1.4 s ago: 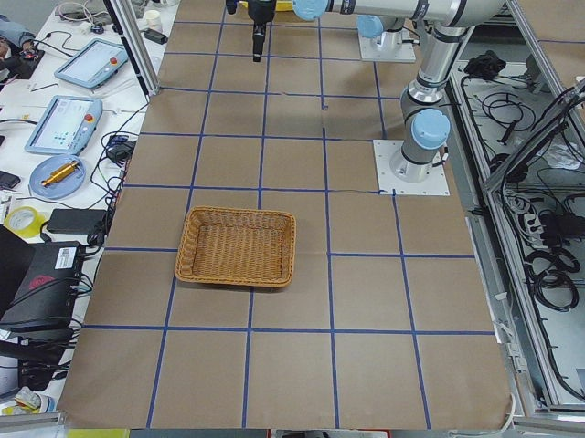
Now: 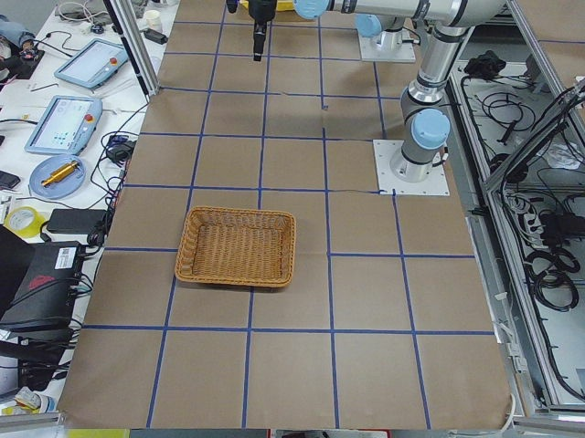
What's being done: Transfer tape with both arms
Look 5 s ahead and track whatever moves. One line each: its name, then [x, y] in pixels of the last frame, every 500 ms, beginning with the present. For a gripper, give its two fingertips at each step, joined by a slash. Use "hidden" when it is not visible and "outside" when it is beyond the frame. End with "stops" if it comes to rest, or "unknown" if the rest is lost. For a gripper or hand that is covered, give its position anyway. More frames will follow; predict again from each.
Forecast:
yellow tape roll: hidden hidden hidden hidden [235, 75] [235, 79] [235, 84] stops
left gripper: outside outside outside outside [224, 77]/[229, 73] [224, 81]/[229, 78] [226, 76]/[230, 72] [230, 54]/[233, 50] [235, 33]/[237, 28] outside outside
right gripper: [257, 62]/[258, 58] [257, 62]/[258, 58] [258, 62]/[258, 58] [257, 63]/[258, 58] [257, 64]/[258, 60] [257, 64]/[258, 59] [257, 63]/[258, 59] [257, 64]/[258, 59] [258, 65]/[259, 60] [250, 76]/[251, 70] [242, 88]/[243, 81]

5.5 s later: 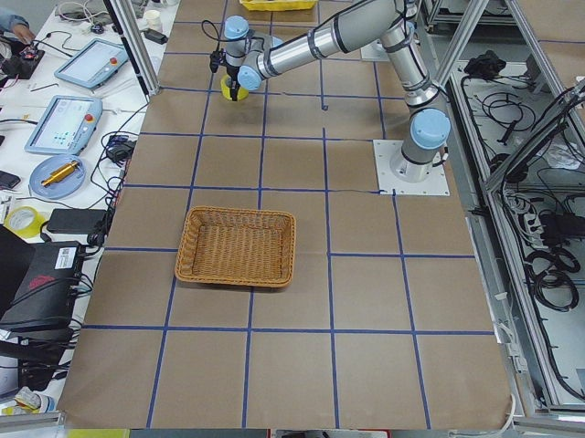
yellow tape roll: [235, 87] [236, 85] [236, 96] [232, 132] [229, 168] [232, 204] [236, 240] [237, 244] stops
right gripper: [234, 100]/[235, 92] [233, 97]/[234, 91] [231, 107]/[232, 102] [224, 145]/[226, 140] [217, 184]/[219, 178] [219, 223]/[222, 217] [222, 263]/[225, 256] [226, 215]/[227, 209] [230, 159]/[229, 153] [237, 106]/[234, 100] [260, 75]/[260, 69]

